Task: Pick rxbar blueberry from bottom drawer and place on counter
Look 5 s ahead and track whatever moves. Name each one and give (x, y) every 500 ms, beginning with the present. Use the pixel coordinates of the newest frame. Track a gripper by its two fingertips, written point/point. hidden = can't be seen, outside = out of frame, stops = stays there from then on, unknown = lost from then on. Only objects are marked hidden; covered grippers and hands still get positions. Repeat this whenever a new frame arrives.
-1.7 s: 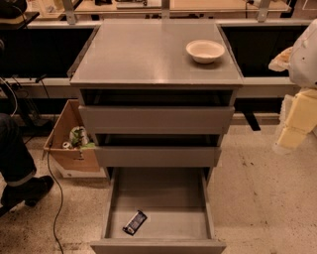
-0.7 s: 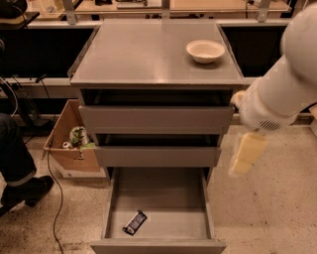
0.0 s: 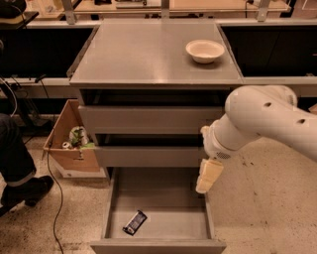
robot gripper: (200, 191)/(202, 130) (192, 198)/(197, 141) (184, 205)/(191, 151) (175, 212)/(183, 162) (163, 218)/(172, 174) (157, 223)/(165, 181) (150, 227)/(159, 189) (144, 228)/(153, 190) (142, 227)/(153, 190) (138, 228)/(152, 194) (134, 230)/(151, 197)

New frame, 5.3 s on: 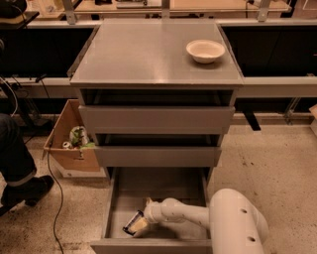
dark blue rxbar snack bar: (135, 223) (135, 223) (135, 223) (135, 219) (135, 217) (134, 212) (140, 206) (150, 200) (152, 199) (150, 196) (146, 186)
robot gripper: (130, 231)/(148, 199) (126, 232)/(145, 201) (124, 230)/(144, 201) (127, 221)/(139, 205) (129, 215)/(131, 211) (130, 210)/(131, 207) (135, 203)/(137, 200) (146, 196)/(147, 193) (148, 195)/(149, 191) (146, 193)/(147, 189) (143, 182)/(144, 178)

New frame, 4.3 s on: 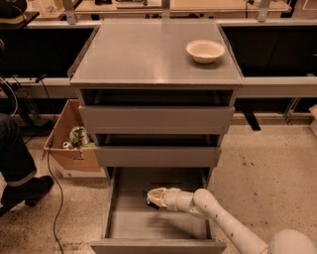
dark blue rxbar snack bar: (152, 200) (148, 189) (144, 178) (142, 167) (144, 156) (145, 146) (146, 122) (142, 94) (141, 73) (143, 62) (146, 60)
robot gripper: (148, 197)/(149, 193) (144, 186)/(145, 182) (141, 175)/(142, 171) (139, 163)/(140, 159) (142, 151)/(143, 147) (142, 140)/(143, 136) (143, 116)/(144, 112) (138, 88)/(140, 83) (136, 66)/(138, 61) (136, 52)/(138, 49) (138, 52)/(139, 48)

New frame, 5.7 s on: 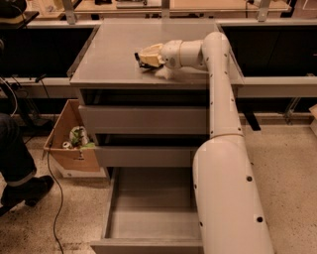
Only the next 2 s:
robot gripper: (138, 57)/(140, 53) (133, 61)/(139, 51) (144, 58)/(155, 38) (162, 50)/(179, 20) (180, 43)/(203, 2)

